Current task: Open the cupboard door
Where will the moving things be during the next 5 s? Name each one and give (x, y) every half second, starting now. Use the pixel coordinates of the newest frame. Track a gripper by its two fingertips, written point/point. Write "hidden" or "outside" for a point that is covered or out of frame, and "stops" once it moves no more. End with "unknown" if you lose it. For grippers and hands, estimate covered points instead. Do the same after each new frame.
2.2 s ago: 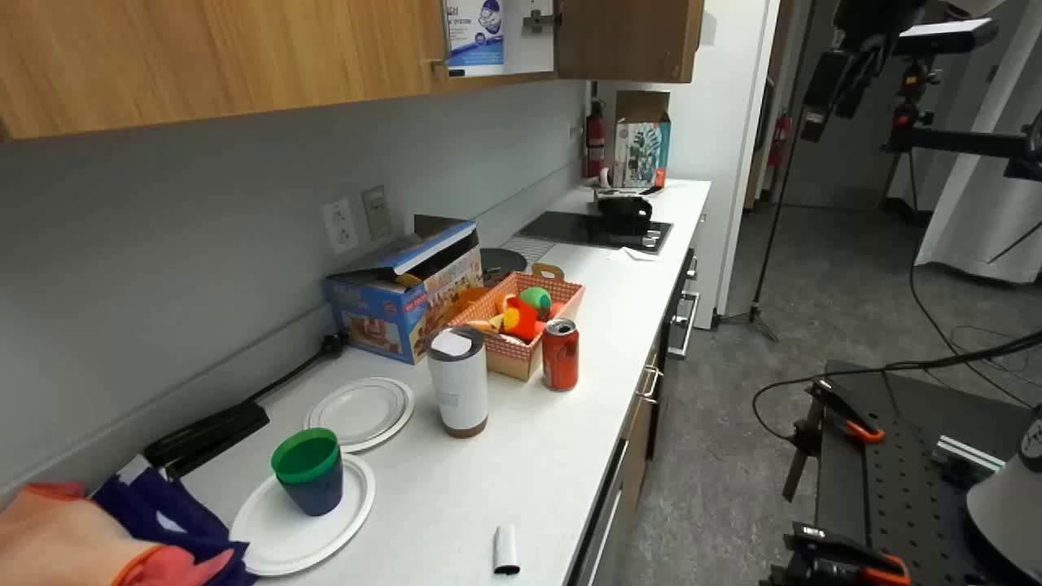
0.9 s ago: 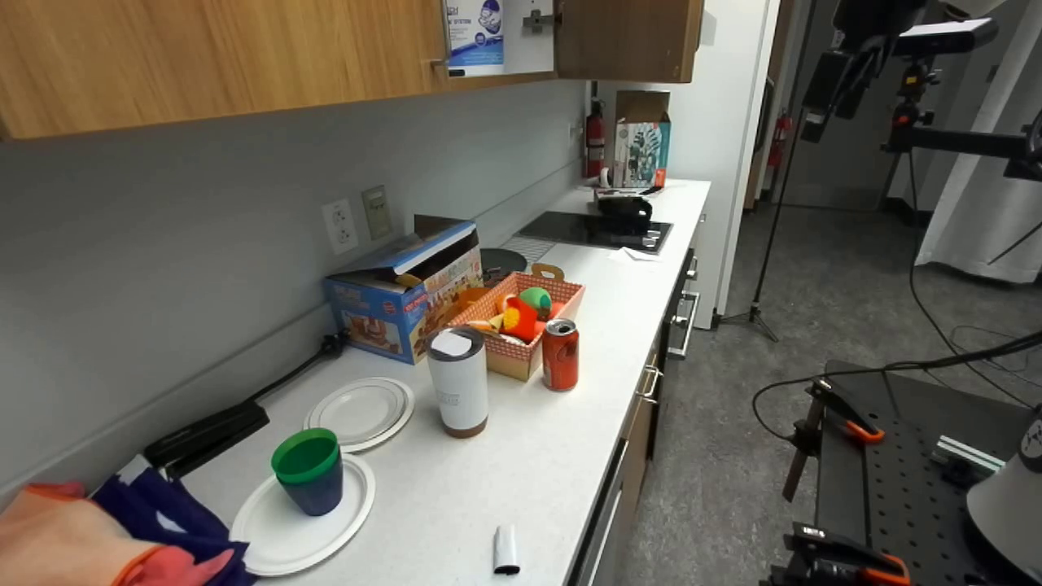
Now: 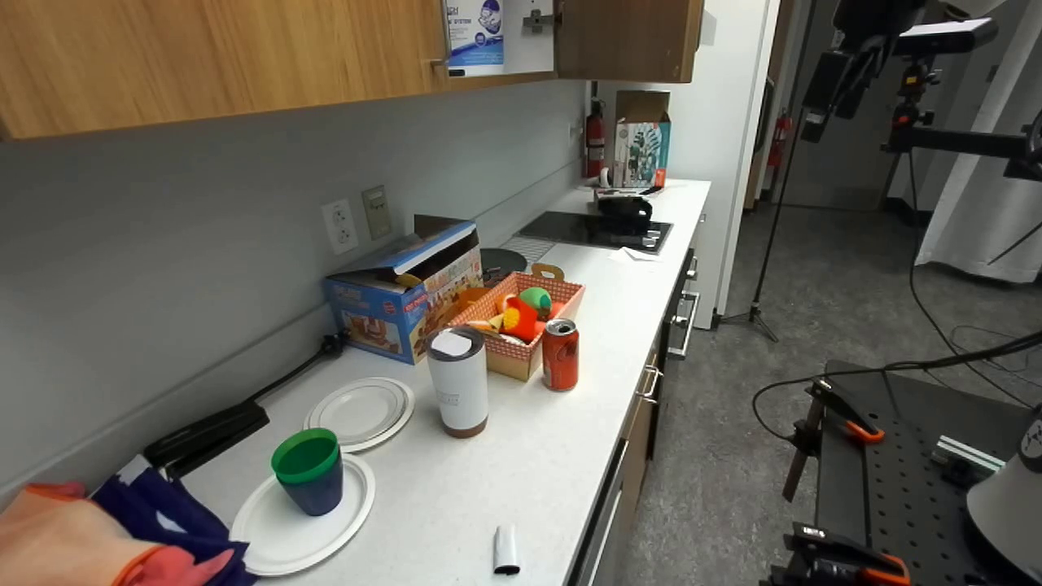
wooden cupboard door: (628, 39) (628, 39) (628, 39) (628, 39) (628, 39) (628, 39) (628, 39) (628, 39) (628, 39) (636, 39) (651, 38)
black robot gripper: (809, 138)/(843, 116) (809, 138)/(843, 116) (815, 137)/(848, 116) (814, 124)/(840, 110) (768, 77)/(790, 83) (716, 43)/(740, 60) (671, 28)/(703, 48) (618, 15)/(663, 37) (579, 19)/(631, 35) (570, 17)/(622, 29) (596, 10)/(640, 19)

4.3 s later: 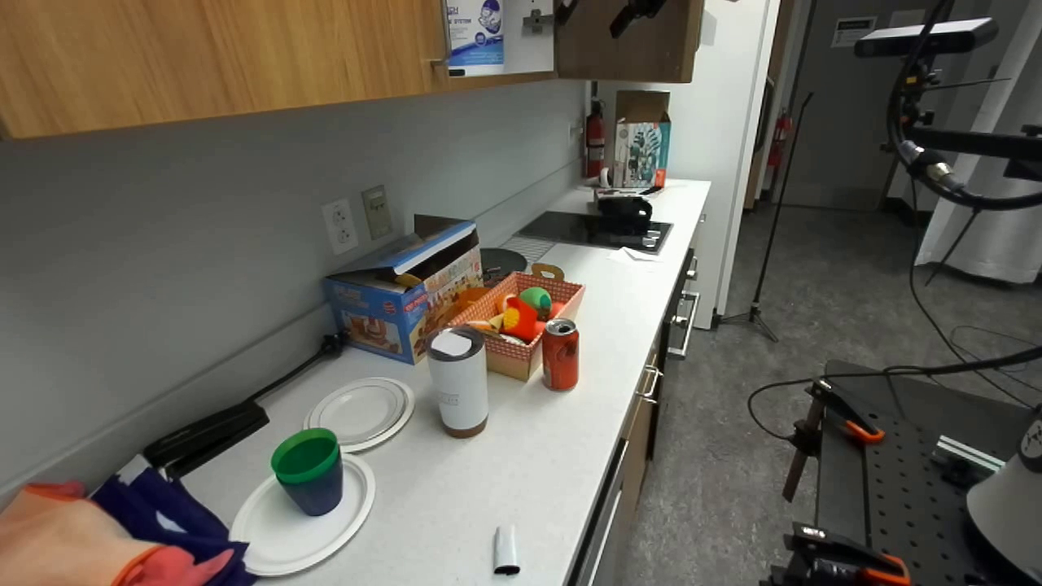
wooden cupboard door: (628, 39) (644, 38) (659, 38) (670, 37) stops
black robot gripper: (558, 21)/(614, 34) (584, 13)/(632, 24) (610, 5)/(649, 13) (627, 0)/(661, 7) outside outside outside outside outside outside outside

